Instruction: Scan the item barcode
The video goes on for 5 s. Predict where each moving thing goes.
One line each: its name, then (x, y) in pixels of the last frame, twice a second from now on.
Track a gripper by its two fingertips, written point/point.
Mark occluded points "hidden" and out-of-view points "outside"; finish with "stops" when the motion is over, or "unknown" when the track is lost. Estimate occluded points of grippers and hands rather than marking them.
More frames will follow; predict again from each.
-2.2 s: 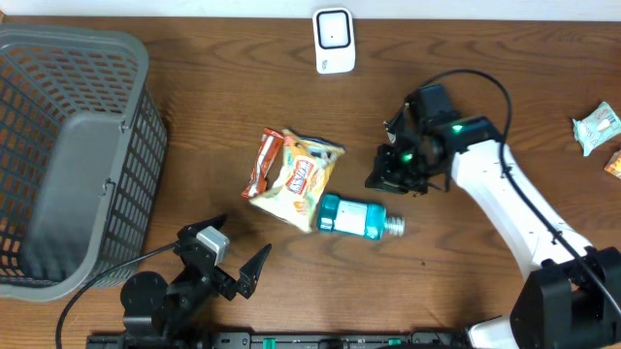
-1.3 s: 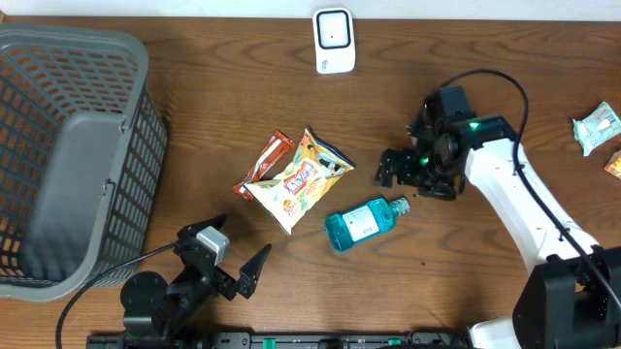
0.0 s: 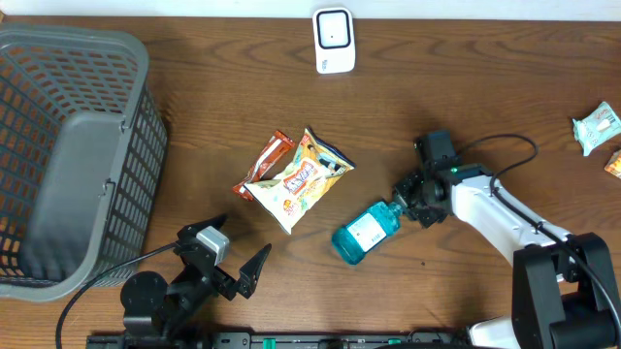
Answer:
teal mouthwash bottle: (369, 231) (392, 182) (399, 155) (392, 153) (395, 159) (395, 159) hidden (395, 159) (395, 159) (396, 158) (382, 158)
robot's right gripper: (400, 200)/(404, 205) (417, 137)/(424, 141) (412, 127)/(420, 129) (405, 141)/(415, 145) (403, 141)/(415, 148) (391, 134)/(417, 149) (372, 156)/(414, 129) (391, 148)/(427, 109) (389, 160)/(416, 129) (396, 153)/(406, 141) (383, 159)/(390, 151)

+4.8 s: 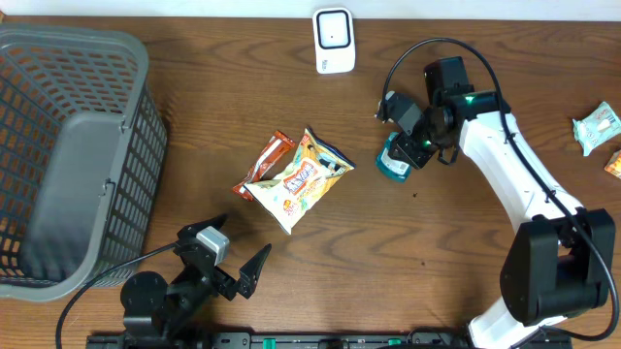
teal mouthwash bottle: (397, 156) (360, 162) (343, 172) (364, 124) hidden (354, 25) (343, 18) (390, 18) (558, 80) (572, 105) (583, 119)
robot's right gripper: (393, 153)/(401, 144) (362, 151)/(368, 145) (353, 157)/(357, 153) (363, 111)/(374, 104) (357, 49)/(371, 43) (332, 27)/(342, 21) (322, 17)/(328, 10) (381, 19)/(388, 10) (552, 57)/(566, 54) (543, 83)/(593, 87) (534, 28)/(585, 55)

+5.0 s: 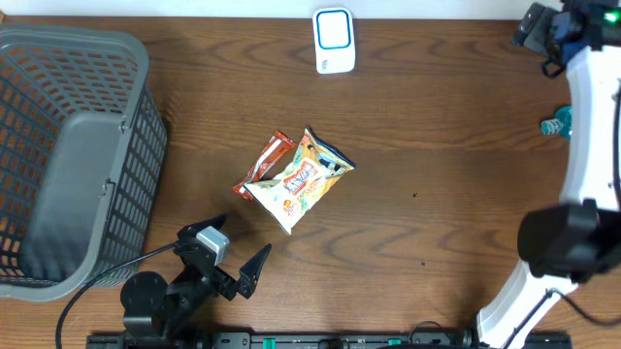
yellow snack bag: (301, 180) (301, 180) (301, 180) (301, 180) (301, 180) (301, 180) (301, 180) (301, 180) (292, 178) (292, 161) (323, 130)
red candy bar: (264, 165) (264, 165) (264, 165) (264, 165) (264, 165) (264, 165) (264, 165) (264, 165) (260, 164) (253, 159) (254, 159)
robot's right gripper: (534, 28)/(585, 55) (493, 68)/(542, 98) (395, 122)/(448, 122) (335, 171)/(383, 148) (326, 163)/(372, 143) (319, 167)/(362, 150) (298, 170)/(337, 191) (270, 161)/(303, 188) (275, 170)/(299, 193) (286, 175)/(286, 175) (322, 145)/(322, 145)

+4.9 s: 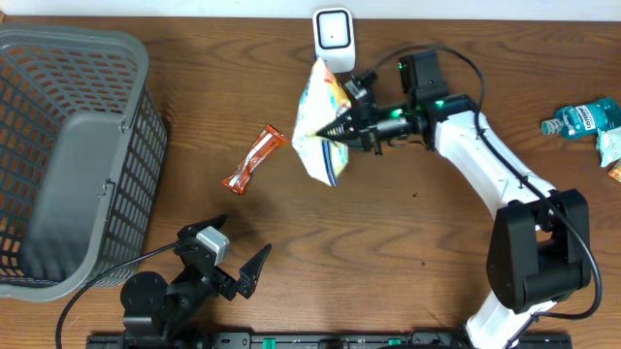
yellow snack bag: (321, 123) (329, 158) (336, 163) (343, 169) (343, 174) (343, 174) (348, 179) (337, 181) (310, 175) (305, 168) (304, 172)
robot's right gripper: (319, 138)/(319, 138) (327, 166)/(327, 167) (334, 190)/(334, 190) (346, 192)/(346, 192) (342, 169)/(359, 174) (315, 149)/(358, 144) (322, 167)/(354, 166) (340, 178)/(340, 178) (307, 172)/(307, 172) stops

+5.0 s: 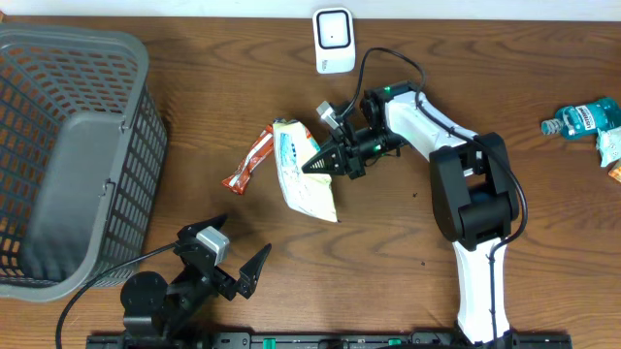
yellow snack bag: (304, 172) (320, 183) (339, 189) (363, 174) (388, 158) (394, 156) (395, 154) (404, 150) (356, 174) (320, 142) (302, 149)
robot's right gripper: (304, 169)/(304, 169) (308, 179)/(308, 179) (350, 190)/(350, 190) (392, 155)/(392, 155) (355, 154)/(379, 154) (404, 125)/(450, 132) (367, 167)/(409, 157) (404, 169)/(404, 169) (346, 182)/(346, 182) (307, 147)/(307, 147) (292, 153)/(292, 153)

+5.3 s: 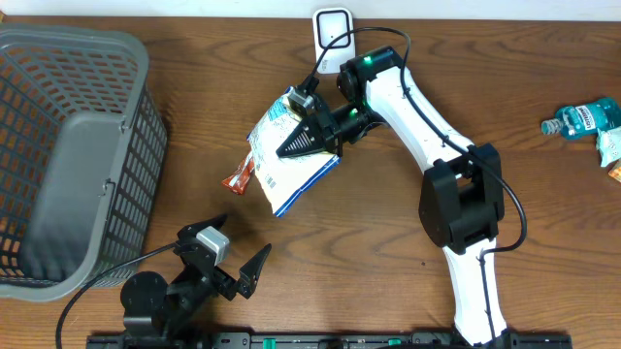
yellow snack bag: (291, 152) (314, 156) (339, 164) (358, 168) (365, 157) (373, 138) (382, 115) hidden hidden hidden (409, 4)
robot's right gripper: (281, 156)/(281, 156) (303, 154)/(303, 154) (330, 177)/(330, 177) (347, 171)/(347, 171) (354, 169)/(354, 169) (360, 138)/(360, 138) (366, 97)/(366, 97) (357, 9)/(357, 9) (337, 12)/(337, 12) (318, 22)/(318, 22) (384, 44)/(384, 44)

